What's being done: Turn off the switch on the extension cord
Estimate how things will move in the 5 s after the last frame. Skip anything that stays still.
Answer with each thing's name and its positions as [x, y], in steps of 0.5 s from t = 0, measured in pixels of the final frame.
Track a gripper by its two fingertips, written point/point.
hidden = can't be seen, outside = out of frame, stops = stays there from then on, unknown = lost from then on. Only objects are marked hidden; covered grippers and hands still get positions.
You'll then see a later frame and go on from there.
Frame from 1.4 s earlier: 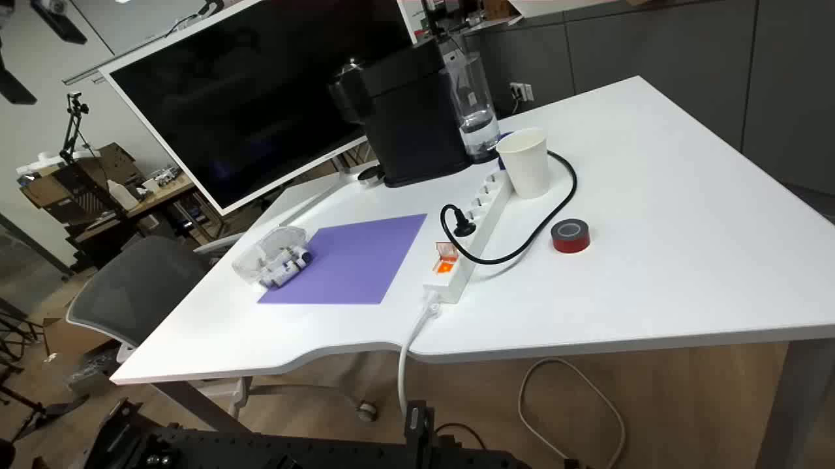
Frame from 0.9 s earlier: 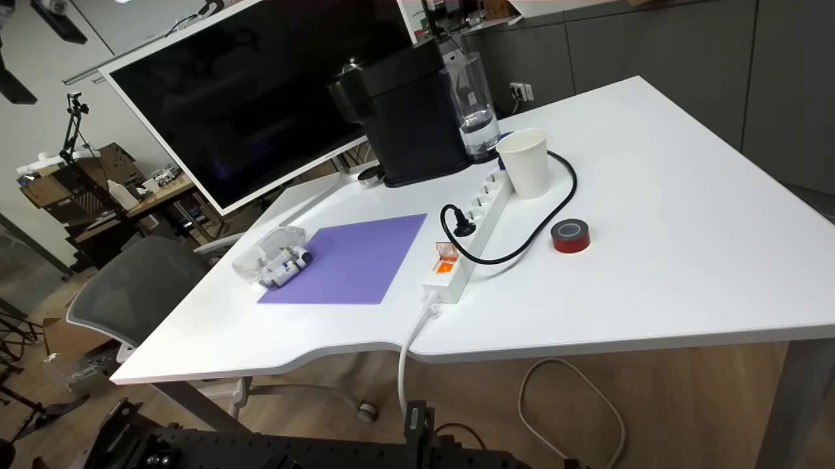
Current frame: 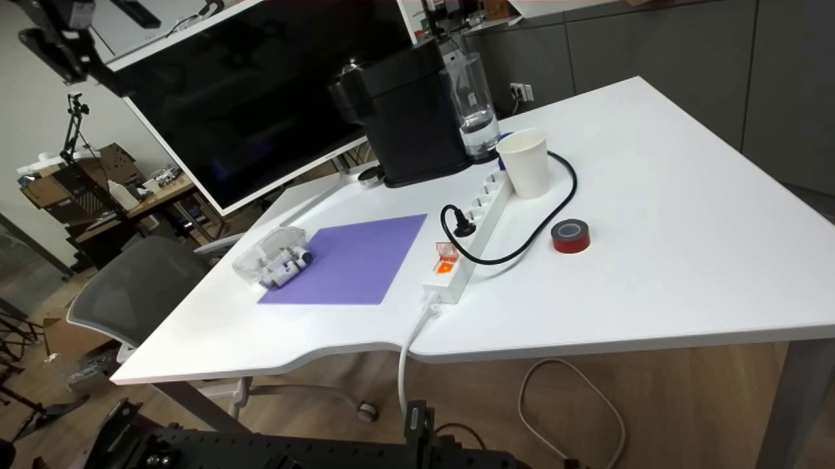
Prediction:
gripper: [155, 25]/[132, 89] [267, 79]/[243, 126] [284, 114]/[257, 152] [302, 149]/[273, 180] [342, 202]/[326, 211] [381, 226]/[381, 226] [390, 238]/[390, 238] [416, 248]/[416, 248] [439, 249]/[438, 249] [447, 250]/[446, 250] [447, 258]/[447, 258]

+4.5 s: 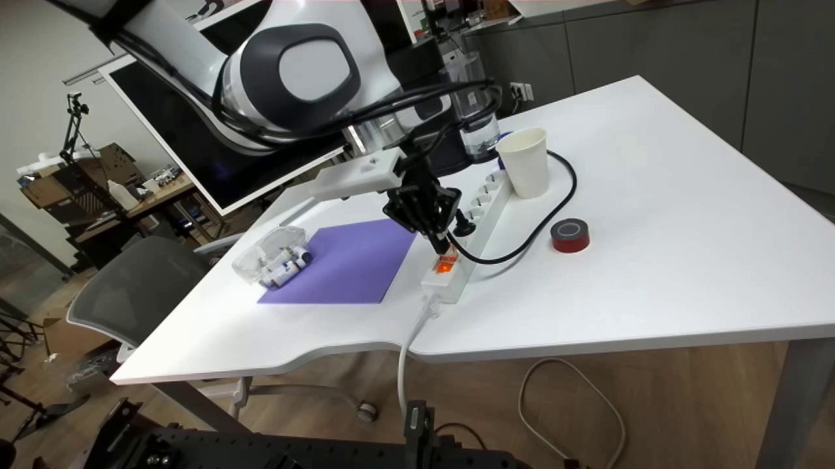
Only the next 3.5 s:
gripper: [446, 250]/[446, 250] [448, 257]/[447, 257] [446, 264]/[445, 264] [445, 264]/[445, 264] [444, 262]/[444, 262] [425, 240]/[420, 241] [396, 187]/[369, 203] [364, 177]/[324, 200]

